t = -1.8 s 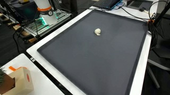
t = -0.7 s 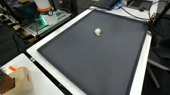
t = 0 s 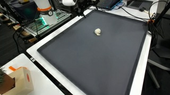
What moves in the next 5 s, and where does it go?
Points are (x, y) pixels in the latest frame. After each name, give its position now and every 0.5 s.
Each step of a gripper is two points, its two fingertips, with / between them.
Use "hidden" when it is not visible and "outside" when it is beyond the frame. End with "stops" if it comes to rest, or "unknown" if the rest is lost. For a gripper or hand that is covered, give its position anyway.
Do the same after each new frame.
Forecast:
gripper: (85, 17)/(96, 10) (86, 27)/(97, 23) (85, 34)/(95, 32) (88, 35)/(97, 34) (90, 36)/(101, 35) (92, 36)/(102, 34) (96, 35)/(105, 31) (101, 31)/(108, 26) (104, 28)/(107, 24) (103, 25)/(102, 24) (101, 23)/(100, 24)

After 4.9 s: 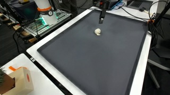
gripper: (101, 23)/(100, 24) (98, 24)/(98, 24) (96, 25)/(96, 25) (96, 25)/(97, 25) (97, 25)/(99, 25) (97, 25)/(100, 25) (98, 25)/(102, 24) (98, 22)/(104, 19) (100, 19)/(106, 15) (99, 20)/(105, 16) (96, 28)/(101, 24)

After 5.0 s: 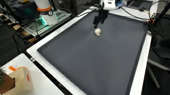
gripper: (96, 28)/(101, 24) (95, 31)/(101, 27) (95, 32)/(99, 30) (97, 32)/(98, 31) (98, 31)/(98, 31) (97, 32)/(99, 30) (96, 32)/(101, 28) (96, 32)/(102, 27) (98, 29)/(107, 25) (95, 30)/(106, 26) (92, 33)/(102, 29)

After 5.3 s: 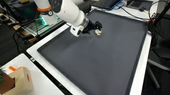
gripper: (90, 33)/(100, 30) (88, 34)/(96, 31) (87, 34)/(96, 32) (88, 33)/(97, 32) (90, 33)/(99, 33) (92, 31)/(101, 33) (92, 32)/(102, 34) (94, 33)/(104, 34) (97, 31)/(106, 31) (100, 28)/(105, 29) (103, 26)/(106, 29)

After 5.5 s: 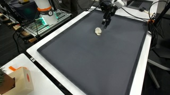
gripper: (103, 25)/(105, 28) (102, 24)/(103, 27) (101, 23)/(101, 27) (101, 23)/(100, 26) (100, 23)/(100, 26) (101, 24)/(100, 25) (102, 23)/(101, 22) (102, 21)/(99, 17) (103, 18)/(97, 12) (102, 17)/(97, 11) (103, 20)/(97, 15)

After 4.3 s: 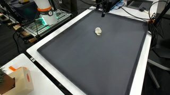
gripper: (102, 17)/(97, 11) (103, 18)/(97, 13) (103, 24)/(96, 18) (102, 28)/(96, 23) (102, 31)/(95, 26) (101, 32)/(96, 29) (100, 31)/(98, 31) (99, 31)/(98, 31) (100, 32)/(97, 30) (103, 32)/(95, 28) (105, 30)/(98, 25)

